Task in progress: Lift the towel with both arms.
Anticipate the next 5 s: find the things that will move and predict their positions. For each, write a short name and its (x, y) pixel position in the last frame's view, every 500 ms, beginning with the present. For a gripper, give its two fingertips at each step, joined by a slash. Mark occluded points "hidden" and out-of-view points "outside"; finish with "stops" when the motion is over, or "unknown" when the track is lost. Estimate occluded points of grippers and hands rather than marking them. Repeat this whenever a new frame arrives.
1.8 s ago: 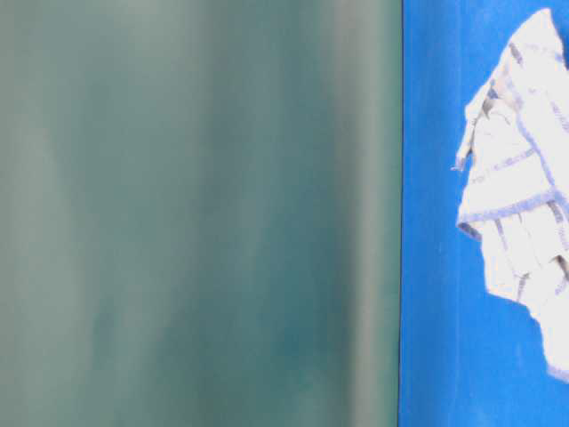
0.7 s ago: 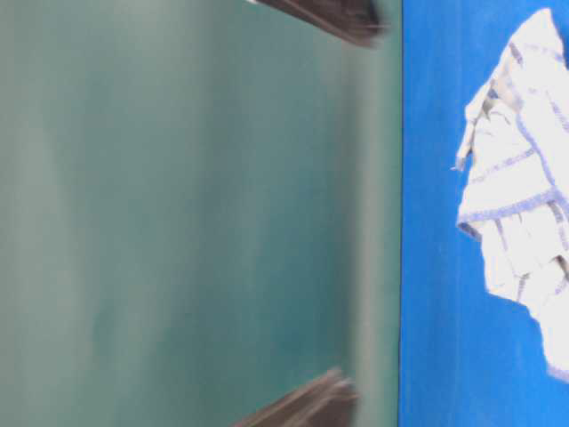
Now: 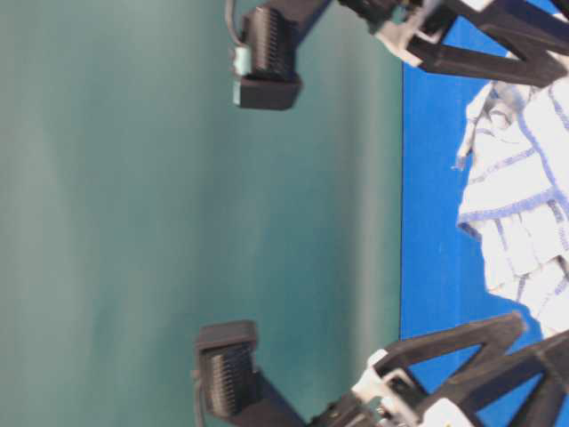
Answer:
white towel with blue stripes: (529, 191) (529, 191) (530, 196) (405, 197) (384, 178) (433, 144) (483, 111) (520, 120) (537, 142) stops
left gripper: (522, 322)/(567, 342) (560, 300)/(567, 324) (567, 302)/(567, 305) (336, 324)/(342, 328) outside outside outside outside (188, 295)/(196, 302) (409, 273)/(435, 280) (507, 268)/(517, 274)
right gripper: (562, 75)/(567, 50) (553, 87)/(567, 62) (564, 89)/(567, 83) (347, 100)/(357, 91) (208, 106)/(219, 96) (124, 107)/(133, 99) (41, 108)/(46, 101) (58, 97)/(64, 90) (206, 66)/(215, 46) (429, 21)/(456, 1) (502, 20)/(518, 7)

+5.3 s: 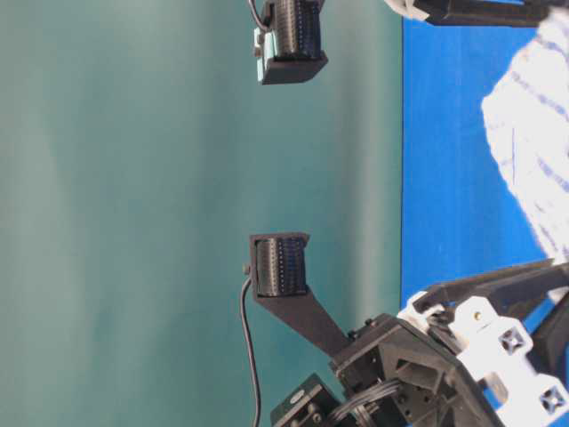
white towel with blue stripes: (540, 138) (541, 138) (446, 164) (160, 209) (49, 225) (64, 234) (239, 239) (532, 197) (532, 197) (532, 197) (514, 207)
left gripper: (567, 265)/(567, 270) (567, 269)/(567, 273) (385, 263)/(391, 270) (105, 344)/(110, 352) outside outside outside (73, 366)/(80, 376) (279, 356)/(283, 381) (485, 346)/(486, 385) (527, 349)/(528, 386)
right gripper: (548, 19)/(557, 11) (562, 21)/(567, 16) (388, 51)/(395, 44) (119, 114)/(126, 107) outside outside outside (58, 145)/(66, 136) (269, 137)/(275, 119) (480, 128)/(484, 103) (524, 129)/(528, 105)

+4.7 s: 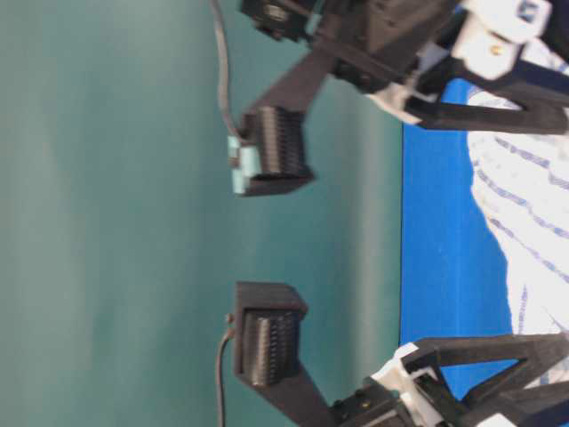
white towel with blue stripes: (532, 197) (502, 213) (473, 229) (397, 237) (117, 207) (233, 181) (362, 155) (467, 153) (528, 195) (529, 196) (529, 205)
left gripper: (567, 342)/(567, 387) (497, 353)/(500, 385) (426, 363)/(431, 383) (367, 372)/(374, 381) outside outside outside outside (187, 341)/(196, 350) (441, 317)/(487, 338) (513, 325)/(535, 340)
right gripper: (566, 125)/(567, 96) (496, 133)/(500, 112) (425, 141)/(431, 128) (367, 148)/(374, 141) outside outside outside outside (183, 111)/(191, 94) (446, 36)/(485, 16) (516, 43)/(534, 30)

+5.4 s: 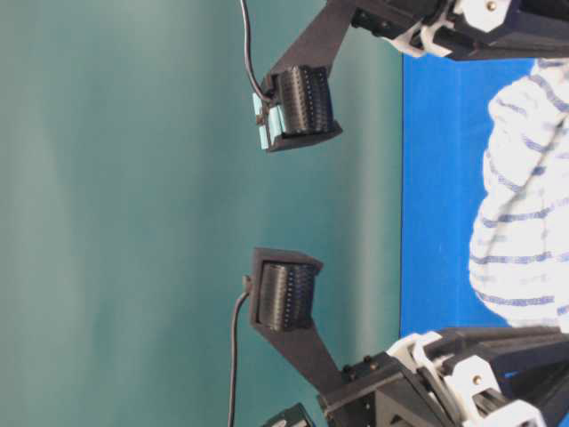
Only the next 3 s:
white towel with blue stripes: (529, 213) (495, 219) (266, 243) (139, 276) (124, 284) (256, 266) (478, 237)
left gripper: (567, 334)/(567, 342) (461, 355)/(466, 365) outside outside outside outside (67, 391)/(76, 399)
right gripper: (567, 52)/(567, 44) (476, 76)/(483, 69) (161, 122)/(168, 115) outside outside outside (57, 133)/(66, 125)

